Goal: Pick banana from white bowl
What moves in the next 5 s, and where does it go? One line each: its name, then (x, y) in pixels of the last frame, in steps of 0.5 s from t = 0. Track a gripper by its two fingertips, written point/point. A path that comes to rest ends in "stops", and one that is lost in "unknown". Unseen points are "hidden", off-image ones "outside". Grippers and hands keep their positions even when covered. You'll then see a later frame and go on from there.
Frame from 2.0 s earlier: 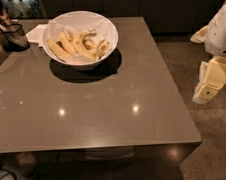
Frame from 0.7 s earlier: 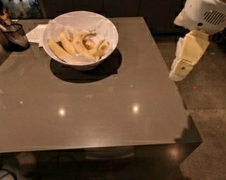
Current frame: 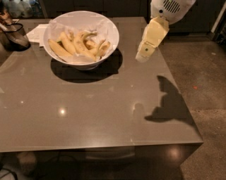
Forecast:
robot gripper with yellow fingers: (140, 61)/(151, 15) (138, 59)/(151, 15) (124, 53)/(137, 12) (108, 46)/(122, 8) (99, 41)/(113, 7) (88, 37)/(102, 7) (81, 37)/(94, 11) (80, 39)/(90, 19) (77, 43)/(87, 26) (74, 46)/(84, 33) (73, 49)/(84, 37)

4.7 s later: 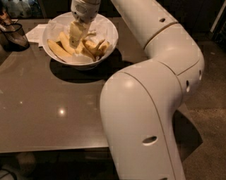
curved yellow banana: (82, 46) (82, 46) (82, 46) (82, 46) (82, 46) (82, 46) (83, 46) (82, 46) (79, 44) (74, 41) (72, 41)
robot gripper with yellow fingers: (73, 48)/(83, 35) (73, 50)/(84, 38) (74, 52)/(85, 41) (74, 53)/(86, 44) (75, 54)/(85, 46) (76, 54)/(84, 47) (77, 53)/(84, 47) (76, 53)/(83, 47) (74, 51)/(81, 45) (70, 48)/(76, 41) (67, 48)/(73, 41)

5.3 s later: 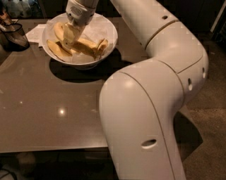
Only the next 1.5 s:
curved yellow banana: (71, 42) (70, 44) (68, 46) (66, 51)
robot gripper with yellow fingers: (66, 49)/(72, 42) (64, 51)/(71, 43) (61, 52)/(69, 45) (60, 58)/(69, 50)

